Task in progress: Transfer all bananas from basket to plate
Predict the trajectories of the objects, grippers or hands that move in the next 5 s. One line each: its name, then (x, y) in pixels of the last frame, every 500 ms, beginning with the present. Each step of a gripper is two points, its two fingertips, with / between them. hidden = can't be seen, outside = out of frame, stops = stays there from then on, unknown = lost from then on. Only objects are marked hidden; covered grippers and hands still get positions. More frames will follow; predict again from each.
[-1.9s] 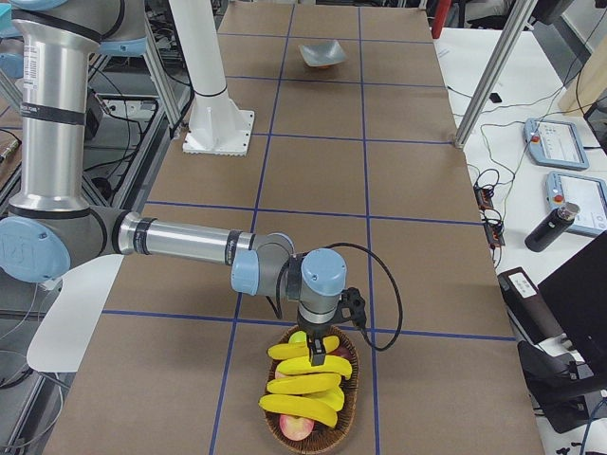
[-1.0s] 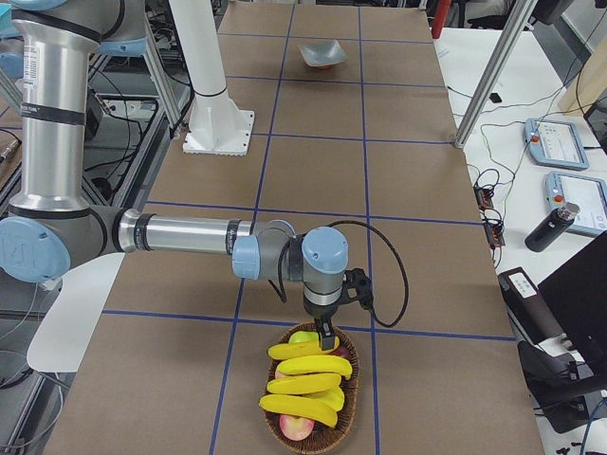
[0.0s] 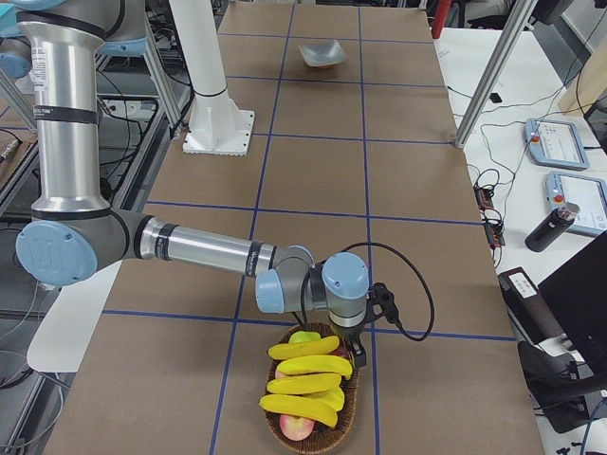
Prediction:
yellow banana: (315, 365) (315, 365) (316, 365) (318, 364) (322, 361) (335, 347) (356, 322) (385, 286) (398, 230) (396, 182) (383, 139)
robot's left gripper: outside outside outside outside outside outside outside outside outside (376, 18)/(368, 21) (362, 43)/(355, 41)
robot's right gripper: (341, 326)/(354, 359) (343, 343)/(354, 378) (335, 347)/(344, 380) (334, 357)/(339, 376) (341, 353)/(346, 368) (351, 343)/(355, 358) (375, 316)/(377, 331) (406, 283)/(406, 297) (419, 227)/(418, 239) (409, 168)/(407, 179) (391, 124)/(388, 135)

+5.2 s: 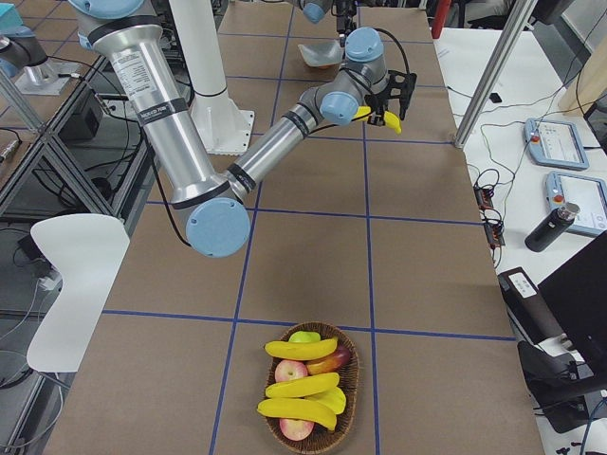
yellow banana: (375, 116) (360, 96) (347, 78) (343, 75) (339, 71) (335, 72) (332, 64) (329, 56) (326, 54) (323, 55) (321, 56)
robot's left gripper: (351, 54)/(343, 50) (330, 69)/(320, 63) (321, 75)/(310, 68) (320, 75)/(309, 67) (316, 76)/(312, 72) (317, 78)/(313, 75) (317, 70)/(314, 69) (319, 61)/(316, 61) (319, 52)/(316, 54) (315, 49)/(311, 52) (315, 47)/(309, 51)
robot's right gripper: (385, 113)/(382, 124) (369, 90)/(367, 101) (352, 75)/(351, 86) (343, 67)/(341, 78) (341, 66)/(340, 76) (348, 56)/(345, 82) (364, 92)/(359, 117) (377, 145)/(374, 167) (376, 199)/(379, 224) (369, 256)/(377, 285) (353, 293)/(363, 325)

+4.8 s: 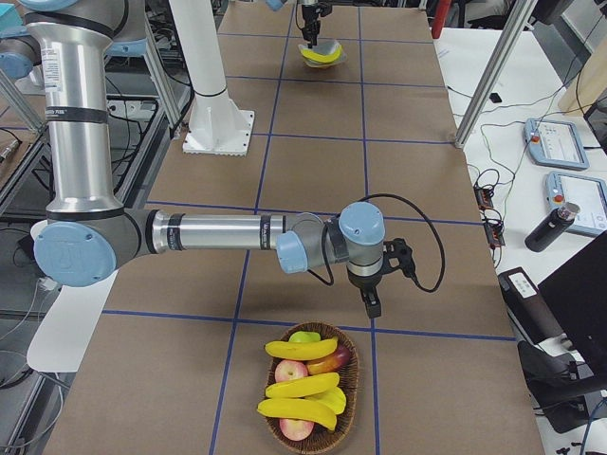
yellow banana: (301, 350) (301, 350) (301, 350) (301, 350) (301, 350) (301, 349) (302, 348) (309, 343) (325, 323) (357, 274) (367, 216)
robot's left gripper: (314, 49)/(310, 52) (318, 42)/(308, 47) (320, 38)/(309, 42) (320, 38)/(310, 42) (321, 38)/(310, 42) (321, 38)/(310, 42) (321, 38)/(310, 43) (321, 39)/(311, 43) (322, 40)/(312, 44) (331, 44)/(321, 47) (344, 52)/(335, 53)
robot's right gripper: (361, 281)/(372, 312) (342, 303)/(350, 336) (332, 317)/(339, 350) (326, 331)/(331, 361) (323, 335)/(327, 361) (320, 338)/(323, 362) (322, 338)/(325, 354) (327, 333)/(330, 349) (347, 321)/(350, 337) (379, 277)/(379, 293) (392, 209)/(390, 224)

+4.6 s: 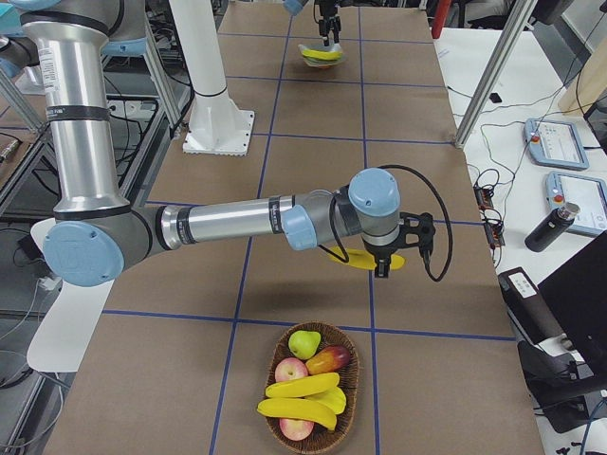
yellow banana: (366, 260) (367, 198) (368, 136) (363, 100) (354, 86) (347, 75) (343, 70) (341, 67) (340, 66) hidden hidden
robot's left gripper: (335, 46)/(326, 49) (344, 57)/(335, 56) (337, 64)/(328, 59) (331, 67)/(322, 60) (325, 68)/(316, 60) (322, 68)/(312, 59) (321, 71)/(312, 63) (316, 76)/(309, 70) stops
robot's right gripper: (385, 259)/(384, 275) (393, 187)/(390, 202) (387, 126)/(383, 139) (372, 95)/(368, 107) (359, 80)/(356, 91) (354, 71)/(351, 82) (350, 66)/(347, 78) (348, 64)/(346, 76) (350, 60)/(346, 81) (353, 66)/(348, 91) (365, 108)/(362, 132)

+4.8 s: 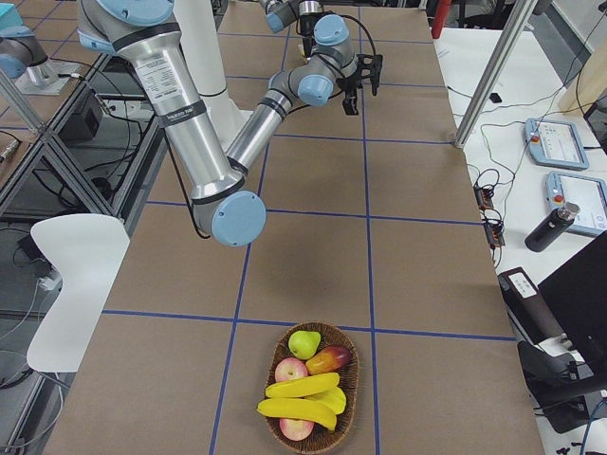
robot's left gripper: (314, 74)/(311, 72) (312, 71)/(309, 71) (312, 59)/(309, 61) (309, 54)/(305, 56) (311, 53)/(305, 57) (319, 43)/(307, 48) (327, 39)/(315, 42) stops
robot's right gripper: (359, 87)/(355, 111) (373, 138)/(372, 163) (387, 187)/(391, 213) (396, 230)/(403, 260) (396, 259)/(407, 290) (394, 279)/(407, 313) (364, 325)/(375, 362) (338, 351)/(347, 388) (328, 358)/(333, 391) (322, 367)/(327, 400) (320, 367)/(325, 396)

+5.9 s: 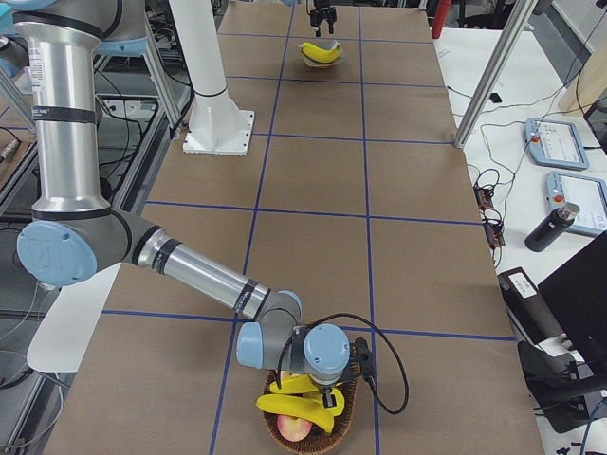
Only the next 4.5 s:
straight yellow banana: (306, 383) (325, 352) (347, 302) (358, 241) (367, 178) (374, 119) (356, 99) (338, 79) (332, 75) (328, 72)
robot's left gripper: (330, 37)/(318, 40) (330, 37)/(318, 40) (335, 40)/(324, 42) (340, 54)/(330, 53) (332, 67)/(323, 62) (323, 74)/(314, 67) (321, 75)/(311, 68) (319, 76)/(310, 69) (317, 77)/(312, 72) (317, 77)/(313, 74)
robot's right gripper: (321, 374)/(324, 391) (340, 344)/(344, 361) (362, 298)/(364, 314) (383, 234)/(382, 248) (395, 167)/(391, 179) (382, 117)/(377, 127) (357, 88)/(352, 99) (341, 76)/(337, 87) (336, 70)/(333, 81) (337, 59)/(331, 81)

